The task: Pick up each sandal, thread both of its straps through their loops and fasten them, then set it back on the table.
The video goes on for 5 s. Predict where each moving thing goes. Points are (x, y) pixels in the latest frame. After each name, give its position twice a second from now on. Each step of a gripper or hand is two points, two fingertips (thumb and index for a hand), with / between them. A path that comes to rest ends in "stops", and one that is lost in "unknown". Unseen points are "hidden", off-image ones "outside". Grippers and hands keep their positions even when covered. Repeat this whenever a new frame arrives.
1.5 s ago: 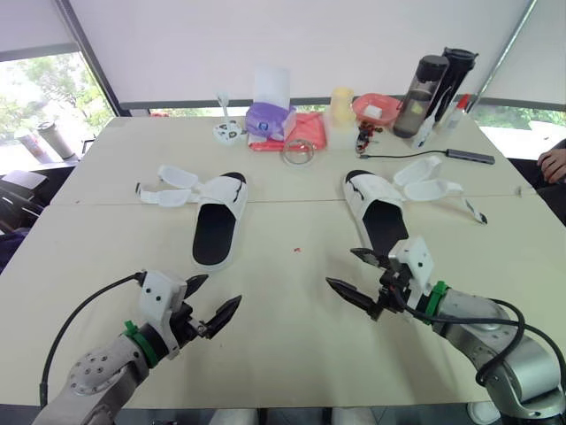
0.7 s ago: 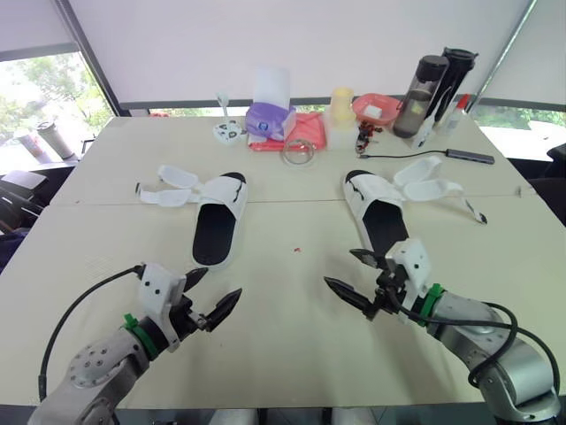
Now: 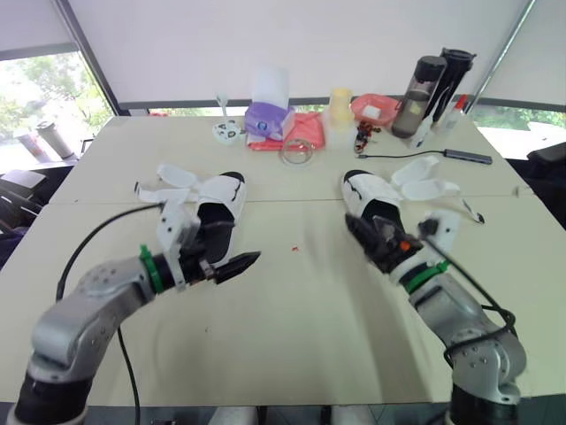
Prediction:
white and black sandal: (378, 214) (371, 212) (365, 211) (364, 209) (376, 199) (358, 247) (345, 266) (334, 266) (324, 266) stops
left gripper: (235, 223)/(261, 252) (245, 222)/(271, 250) (254, 221)/(280, 247) (249, 222)/(276, 247) (249, 226)/(276, 251) (250, 235)/(274, 263) (253, 240)/(276, 269) (257, 243)/(280, 273) (261, 246)/(285, 276) (260, 247)/(284, 276) (248, 244)/(267, 268)
right gripper: (345, 214)/(371, 218) (352, 189)/(369, 203) (359, 163)/(367, 188) (364, 180)/(368, 189) (355, 174)/(359, 183) (336, 234)/(341, 240) (323, 257)/(328, 261) (313, 255)/(319, 258) (303, 253)/(309, 256) (293, 238)/(305, 245) (324, 253)/(334, 258)

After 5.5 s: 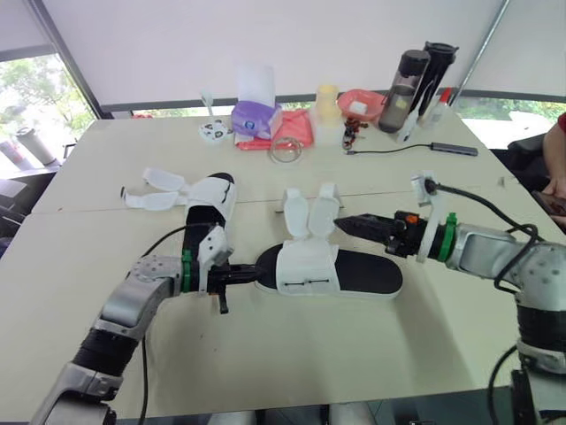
left gripper: (266, 270)/(263, 275) (277, 269)/(273, 275) (277, 269)/(274, 275) (278, 269)/(274, 275) (279, 269)/(276, 275) (281, 269)/(278, 275) (281, 269)/(278, 275) (280, 270)/(277, 276) (283, 269)/(279, 275) (285, 266)/(281, 272) (286, 264)/(282, 270)
right gripper: (333, 221)/(341, 227) (329, 156)/(341, 184) (324, 165)/(335, 192) (320, 174)/(330, 196) (318, 183)/(322, 187) (304, 201)/(308, 211) (302, 230)/(305, 264) (334, 243)/(326, 286) (336, 265)/(327, 300) (318, 286)/(308, 310) (310, 284)/(296, 301)
human hand: (542, 192)/(556, 197) (545, 194)/(558, 199) (543, 194)/(557, 199) (542, 195)/(556, 199) (541, 195)/(556, 199) (542, 195)/(557, 200) (545, 198)/(559, 202) (543, 198)/(557, 201) (547, 202)/(559, 206) (553, 209)/(563, 212) outside

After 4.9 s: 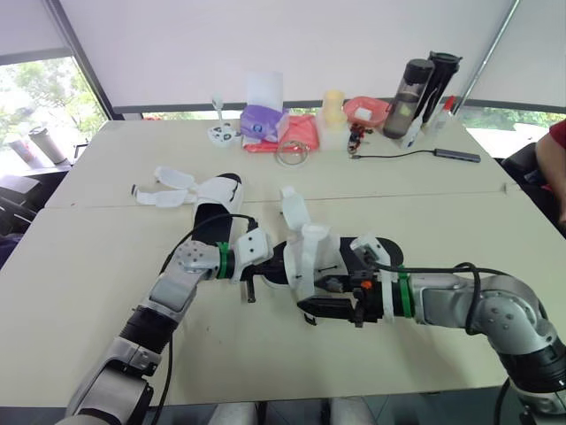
right gripper: (313, 283)/(296, 304) (300, 288)/(294, 289) (313, 249)/(308, 248) (322, 232)/(317, 230) (329, 240)/(324, 240) (333, 245)/(328, 245) (329, 256)/(324, 256) (332, 248)/(322, 263) (339, 274)/(328, 302) (339, 293)/(326, 320) (334, 284)/(319, 307)

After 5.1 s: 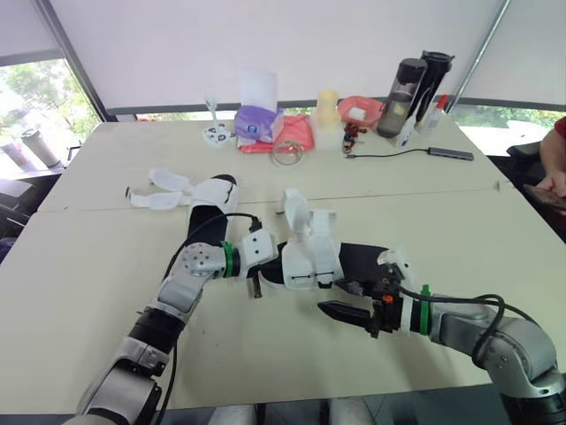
white and black sandal: (330, 263) (332, 265) (334, 266) (336, 268) (339, 278) (341, 287) (340, 287) (341, 288) (343, 289) stops
left gripper: (283, 262)/(280, 268) (285, 263)/(282, 269) (286, 264)/(283, 270) (287, 263)/(284, 269) (288, 265)/(285, 271) (288, 268)/(285, 274) (287, 270)/(284, 276) (287, 271)/(284, 277) (289, 272)/(286, 278) stops
right gripper: (333, 282)/(317, 305) (327, 311)/(319, 321) (322, 330)/(318, 334) (320, 333)/(315, 337) (321, 318)/(316, 321) (324, 290)/(320, 292) (326, 250)/(320, 250) (337, 236)/(322, 239) (325, 238)/(309, 246) (313, 240)/(297, 254) (309, 237)/(297, 247)
human hand: (537, 186)/(554, 192) (540, 187)/(555, 193) (542, 188)/(557, 194) (543, 188)/(557, 195) (540, 187)/(556, 193) (539, 186)/(555, 193) (538, 187)/(555, 193) (539, 188)/(555, 194) (543, 190)/(557, 196) (547, 192)/(560, 198) (549, 190)/(561, 196)

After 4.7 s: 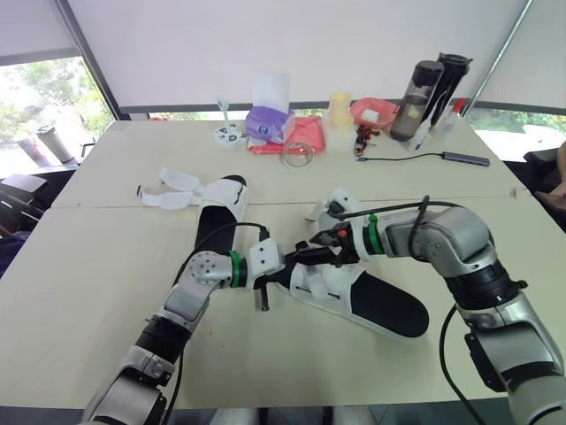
right gripper: (309, 241)/(292, 257) (309, 234)/(300, 240) (325, 220)/(321, 220) (345, 216)/(342, 215) (349, 223)/(346, 222) (352, 232)/(349, 230) (355, 238)/(351, 236) (365, 248)/(360, 246) (372, 234)/(356, 234) (359, 205)/(339, 203) (335, 184)/(320, 172)
human hand: (548, 193)/(561, 198) (549, 188)/(561, 194) (532, 153)/(538, 164) (511, 138)/(507, 151) (502, 145)/(492, 148) (493, 144)/(484, 145) (489, 142)/(481, 145) (491, 144)/(482, 145) (512, 169)/(513, 177) (528, 188)/(536, 200) outside

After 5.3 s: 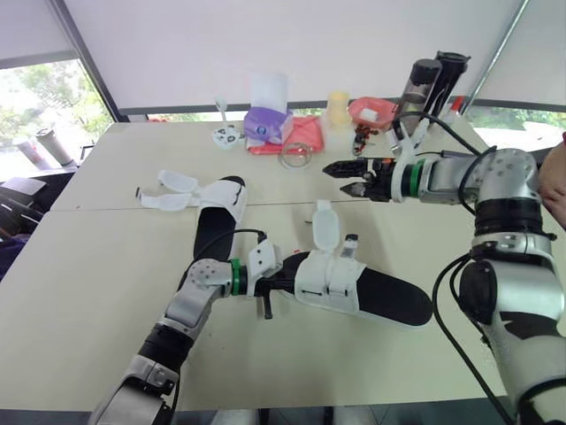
right gripper: (340, 189)/(322, 170) (329, 196)/(316, 183) (319, 203)/(310, 196) (312, 221)/(307, 219) (311, 252)/(307, 250) (313, 289)/(305, 260) (334, 293)/(345, 261) (311, 316)/(323, 291) (309, 303)/(313, 298) (307, 289)/(312, 287) (308, 265)/(313, 264)

